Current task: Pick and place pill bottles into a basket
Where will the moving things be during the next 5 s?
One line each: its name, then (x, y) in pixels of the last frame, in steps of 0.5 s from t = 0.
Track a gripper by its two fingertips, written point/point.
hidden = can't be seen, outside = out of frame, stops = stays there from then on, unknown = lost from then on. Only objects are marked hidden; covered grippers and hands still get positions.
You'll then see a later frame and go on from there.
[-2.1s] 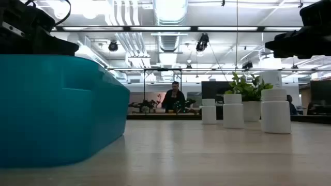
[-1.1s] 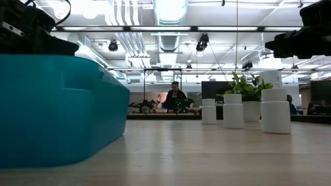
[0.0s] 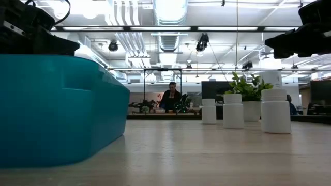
robot's left gripper: (75, 51)/(75, 51) (77, 27)/(77, 27) (77, 25)/(77, 25) (78, 27)/(78, 27) (78, 27)/(78, 27) (78, 27)/(78, 27) (78, 27)/(78, 27) (79, 30)/(79, 30) stops
robot's right gripper: (265, 43)/(265, 43) (265, 31)/(265, 31) (267, 12)/(267, 12) outside outside outside outside outside outside outside outside

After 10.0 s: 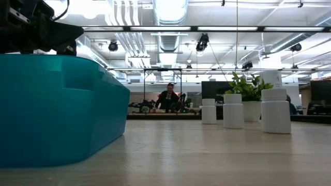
white pill bottle: hidden hidden hidden hidden hidden (311, 98) (264, 70) (217, 42) (199, 26) (177, 14) (185, 25)
robot's left gripper: (81, 35)/(81, 35) (81, 36)/(81, 36) (81, 35)/(81, 35) (81, 35)/(81, 35) (81, 35)/(81, 35) (81, 35)/(81, 35) (84, 40)/(84, 40) (88, 38)/(84, 34) (96, 26)/(91, 16) (118, 29)/(115, 22) (137, 30)/(134, 25)
robot's right gripper: outside outside outside outside outside outside/(309, 122) (253, 67)/(244, 64) (211, 61)/(208, 56) (195, 41)/(197, 34) (175, 29)/(175, 26) (195, 31)/(191, 35)

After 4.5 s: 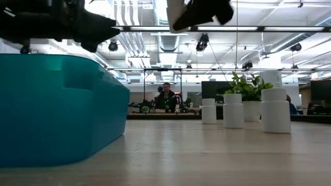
white pill bottle: (177, 14) (185, 25) (193, 36) (199, 45) (198, 45) (197, 45) (193, 44) (188, 44) (187, 44) (188, 44) (177, 66)
robot's left gripper: (118, 29)/(115, 22) (137, 30)/(134, 25) (161, 32)/(159, 26) (173, 34)/(172, 29) (180, 32)/(180, 26) (185, 38)/(186, 33) (186, 39)/(187, 33) (185, 40)/(187, 34) (185, 40)/(186, 35) (184, 42)/(186, 38) (177, 56)/(178, 54)
robot's right gripper: (175, 29)/(175, 26) (195, 31)/(191, 35) (203, 52)/(199, 56) (205, 58)/(201, 61) (203, 58)/(199, 61) (203, 58)/(199, 61) (198, 62)/(194, 65) (192, 54)/(188, 57) (193, 54)/(189, 57) (194, 54)/(191, 57) (196, 51)/(189, 56)

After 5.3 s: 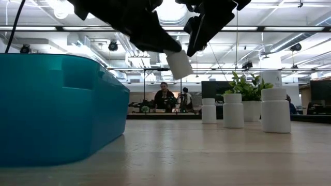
white pill bottle: (178, 61) (152, 45) (129, 46) (106, 47) (87, 53) (79, 75) hidden hidden hidden hidden hidden
robot's left gripper: (177, 52)/(178, 50) (154, 36)/(152, 31) (138, 33)/(135, 26) (113, 46)/(108, 39) (99, 44)/(91, 36) (88, 66)/(80, 61) (77, 85)/(69, 82) (75, 85)/(67, 81) (73, 86)/(64, 82) (72, 101)/(61, 100) (78, 88)/(67, 84)
robot's right gripper: (196, 50)/(189, 56) (187, 42)/(182, 47) (154, 29)/(152, 33) (154, 21)/(153, 26) (156, 26)/(155, 30) (153, 23)/(153, 26) stops

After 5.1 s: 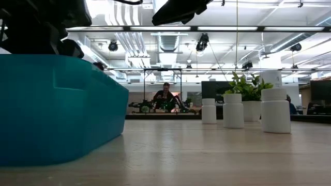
robot's left gripper: (77, 88)/(67, 85) (76, 92)/(66, 89) (75, 93)/(67, 91) (71, 93)/(63, 91) (69, 95)/(61, 93) (70, 95)/(57, 93) (79, 81)/(65, 76) (105, 35)/(102, 32) (104, 1)/outside (99, 4)/(103, 1) outside
robot's right gripper: (154, 21)/(153, 23) (154, 21)/(153, 23) (154, 21)/(153, 23) (154, 21)/(153, 23) (154, 21)/(153, 23) (154, 21)/(153, 23) (153, 21)/(153, 23) (153, 20)/(153, 22) (157, 21)/(156, 23) (194, 33)/(193, 34) (236, 44)/(234, 46)

